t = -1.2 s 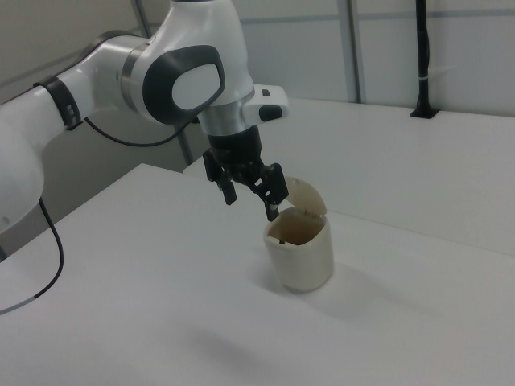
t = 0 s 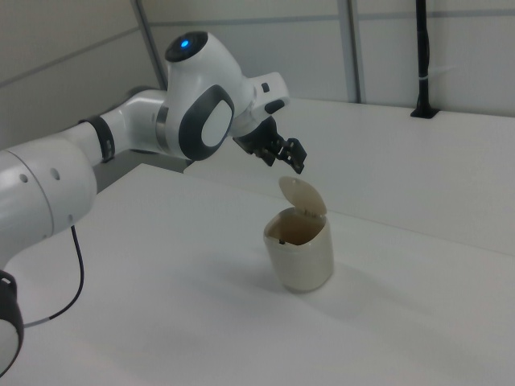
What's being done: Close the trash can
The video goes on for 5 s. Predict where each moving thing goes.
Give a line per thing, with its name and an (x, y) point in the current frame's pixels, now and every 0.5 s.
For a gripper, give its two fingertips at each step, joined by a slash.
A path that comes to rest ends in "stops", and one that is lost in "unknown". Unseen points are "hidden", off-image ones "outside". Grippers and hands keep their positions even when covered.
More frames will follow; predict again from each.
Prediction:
beige trash can lid: (303, 196) (302, 199) (300, 201) (299, 206) (298, 214) (297, 222) (296, 226) stops
gripper: (301, 169)/(274, 163) (301, 173)/(293, 171) (302, 174)/(302, 174) (296, 207)/(296, 207) (288, 227)/(287, 227) (287, 235)/(287, 235) (290, 228)/(287, 228) (290, 220)/(267, 216) (278, 229)/(244, 222) (272, 231)/(237, 222) (272, 231)/(237, 223)

